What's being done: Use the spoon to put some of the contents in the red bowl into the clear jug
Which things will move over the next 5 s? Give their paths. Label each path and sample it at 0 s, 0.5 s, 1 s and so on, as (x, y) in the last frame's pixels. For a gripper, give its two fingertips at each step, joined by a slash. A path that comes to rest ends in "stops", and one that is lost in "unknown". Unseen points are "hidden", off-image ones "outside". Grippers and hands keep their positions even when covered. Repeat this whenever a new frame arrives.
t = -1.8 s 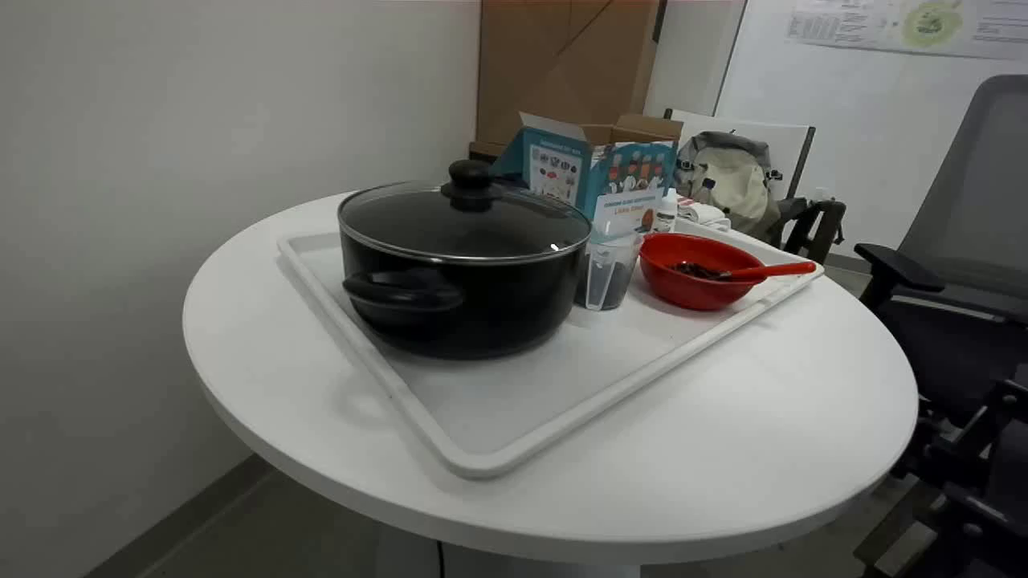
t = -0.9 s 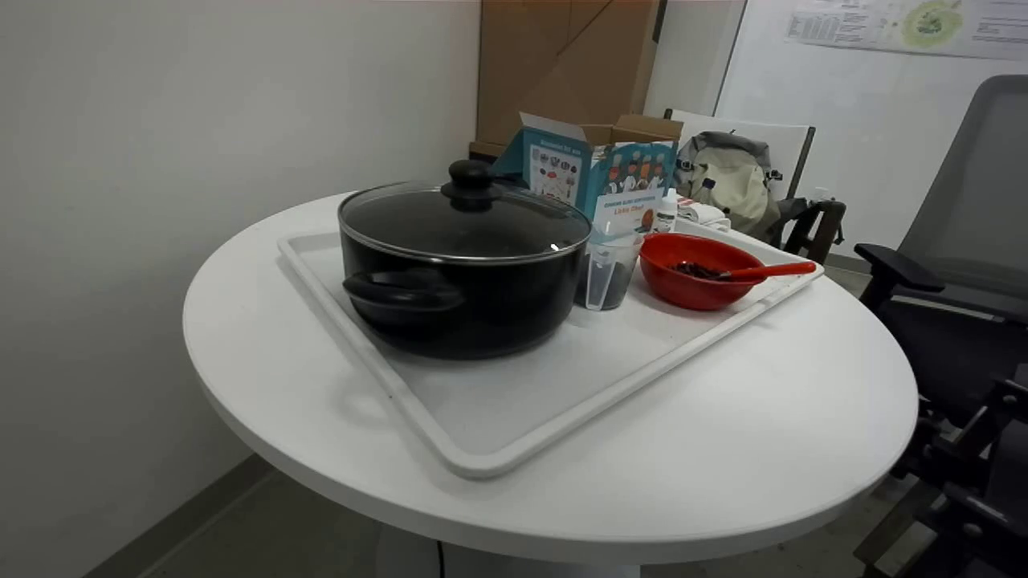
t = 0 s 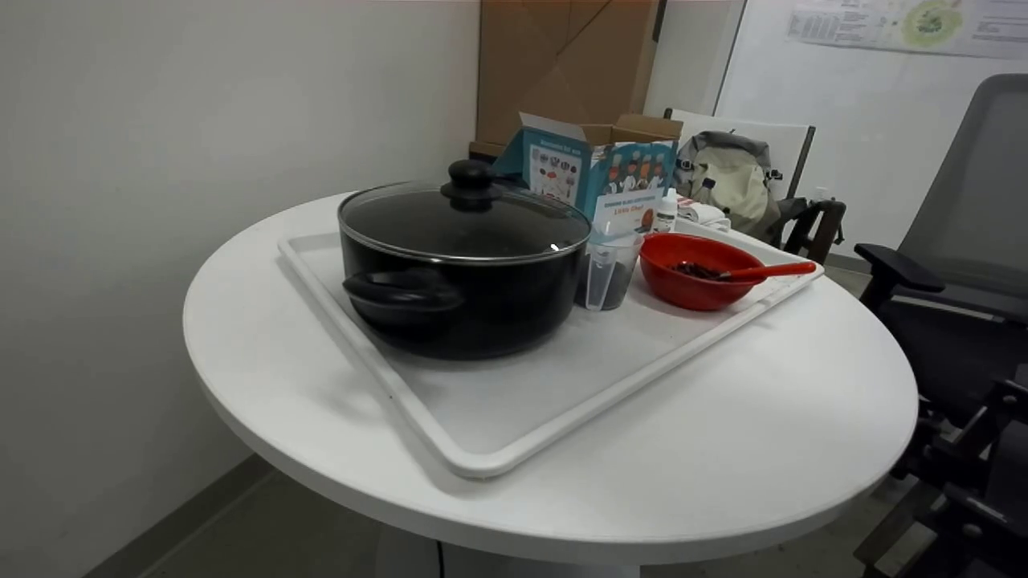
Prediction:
gripper: outside outside (843, 57)/outside (878, 82)/(806, 2) (901, 123)/(820, 68) (937, 121)/(868, 95) (886, 167)/(834, 178) (847, 238)/(798, 248) (807, 254)/(763, 256) (804, 247)/(765, 249) (816, 232)/(781, 239)

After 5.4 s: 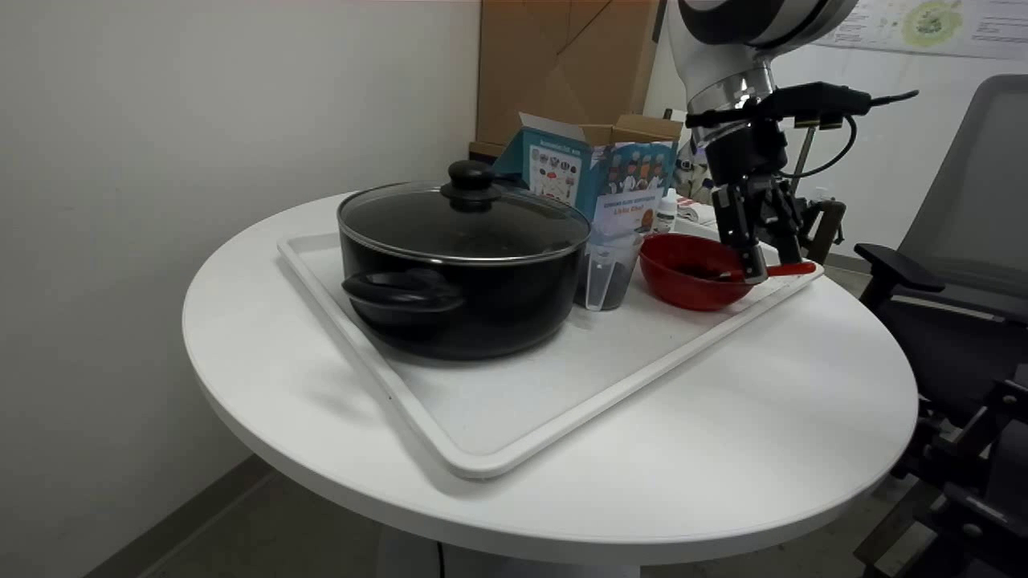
red-handled spoon: (745, 273) (726, 267) (713, 267) (713, 267) (713, 267) (709, 267) (706, 268) (705, 266) (711, 259) (714, 249) (708, 230)
red bowl: (700, 271) (679, 265) (673, 263) (673, 263) (673, 263) (672, 263) (672, 263) (672, 266) (674, 272) stops
clear measuring jug: (604, 270) (604, 270) (604, 270) (604, 270) (604, 270) (605, 271) (605, 272) (608, 277) (616, 290) (622, 300) (622, 300)
gripper: (792, 270)/(758, 283) (759, 298)/(738, 307) (748, 301)/(728, 308) (760, 286)/(722, 296) (779, 266)/(741, 272) (775, 269)/(759, 272) (757, 273)/(748, 274) (775, 272)/(767, 273) (803, 261)/(796, 259) (793, 239)/(783, 232) (778, 219)/(767, 206)

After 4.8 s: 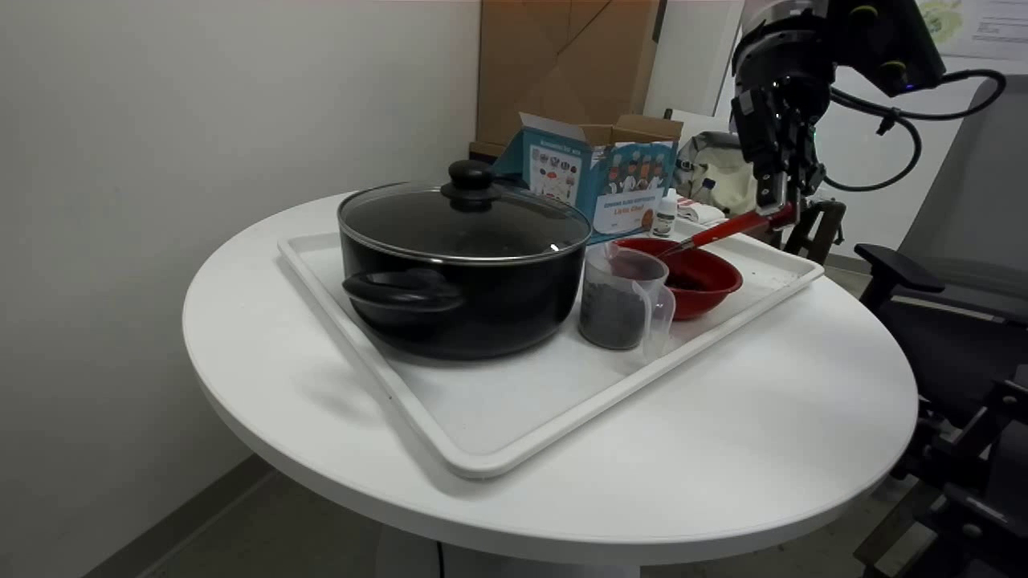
red-handled spoon: (710, 236) (705, 224) (709, 219) (721, 213) (731, 220) (726, 223) (717, 228) (711, 232) (716, 236) (725, 242) (744, 256)
gripper: (782, 227)/(772, 216) (776, 214)/(765, 199) (783, 204)/(771, 188) (795, 196)/(783, 180) (803, 201)/(790, 183) (804, 203)/(790, 186) (791, 205)/(778, 188) (778, 212)/(765, 194) (775, 220)/(763, 203) (788, 225)/(776, 208) (805, 239)/(793, 222)

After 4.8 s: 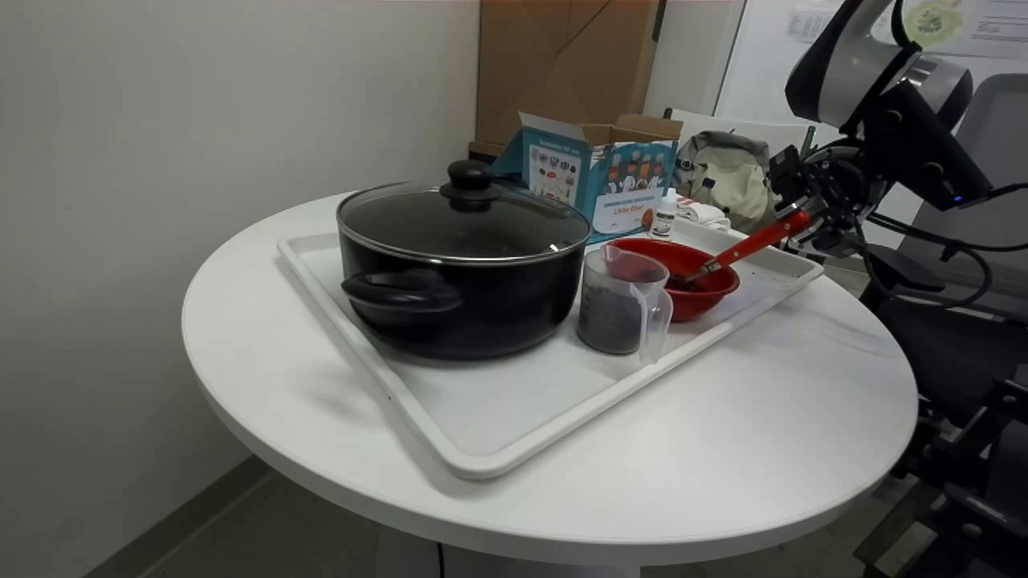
red-handled spoon: (740, 250) (749, 264) (760, 273) (753, 274) (746, 274) (739, 274) (720, 273) (715, 275) stops
gripper: (800, 236)/(788, 219) (821, 250)/(807, 234) (829, 260)/(815, 248) (814, 261)/(803, 254) (810, 269)/(800, 265) (801, 272)/(791, 272) (779, 269)/(770, 270) (775, 272)/(766, 274) (766, 279)/(757, 282) (766, 279)/(757, 282) (779, 283)/(769, 286)

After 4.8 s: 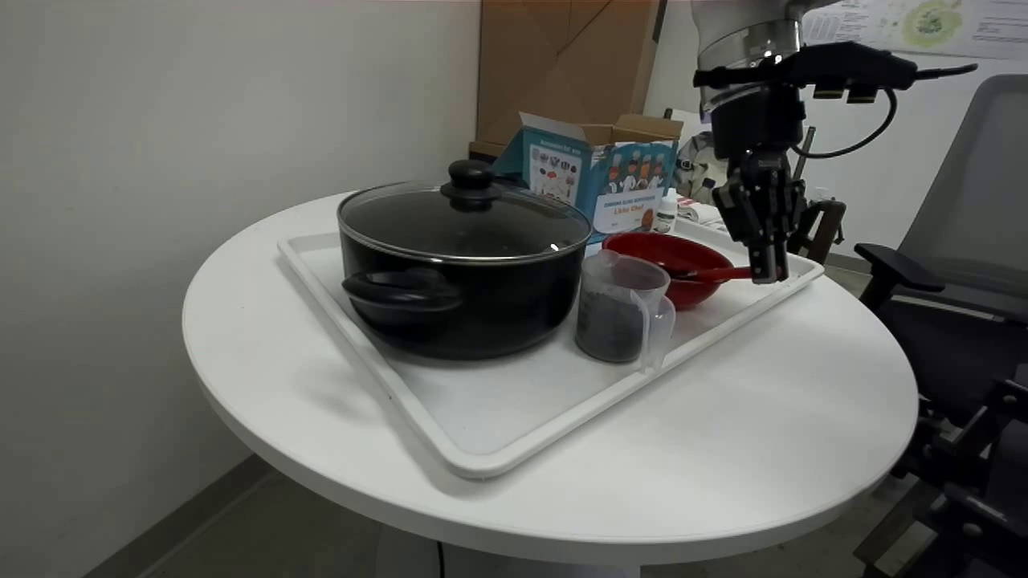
red-handled spoon: (710, 275) (707, 263) (704, 252) (701, 240) (691, 231) (705, 239) (711, 244) (712, 247) (731, 258) (743, 254) (735, 250)
gripper: (773, 281)/(764, 284) (785, 283)/(775, 286) (785, 270)/(775, 272) (780, 251)/(770, 254) (770, 243)/(761, 245) (794, 251)/(785, 254) (810, 259)/(801, 262) (809, 261)/(799, 263) (839, 269)/(828, 270) (864, 256)/(852, 253) (852, 236)/(839, 232)

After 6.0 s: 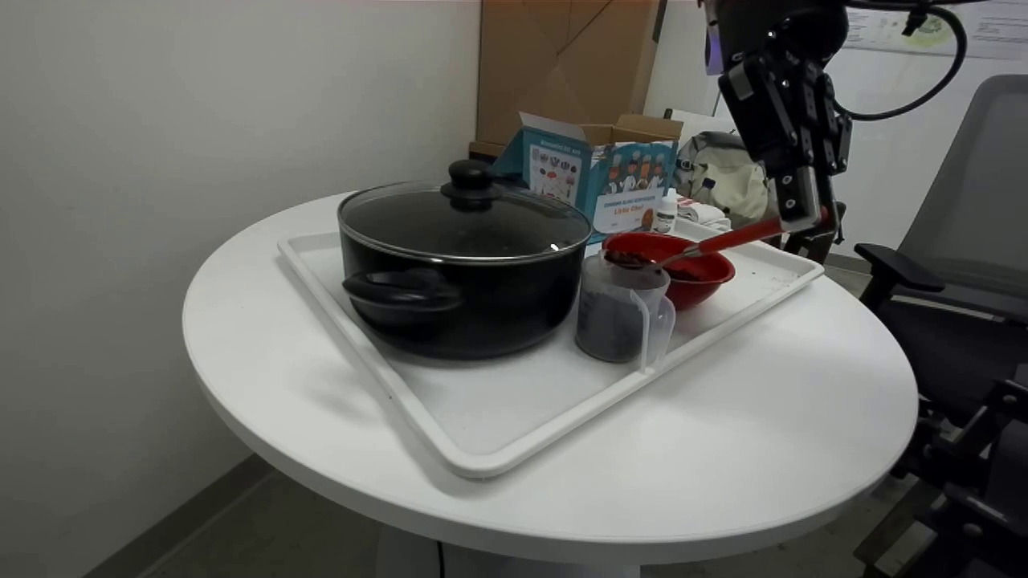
red-handled spoon: (718, 242) (716, 249) (709, 233) (706, 217) (709, 205) (711, 193) (695, 172) (701, 171) (709, 196) (713, 230) (716, 255)
gripper: (816, 233)/(802, 228) (820, 240)/(807, 236) (817, 211)/(801, 203) (806, 187)/(789, 176) (811, 171)/(792, 159) (814, 150)/(794, 135) (775, 148)/(757, 136) (768, 150)/(752, 141) (797, 199)/(781, 192) (805, 237)/(788, 232) (769, 253)/(754, 248)

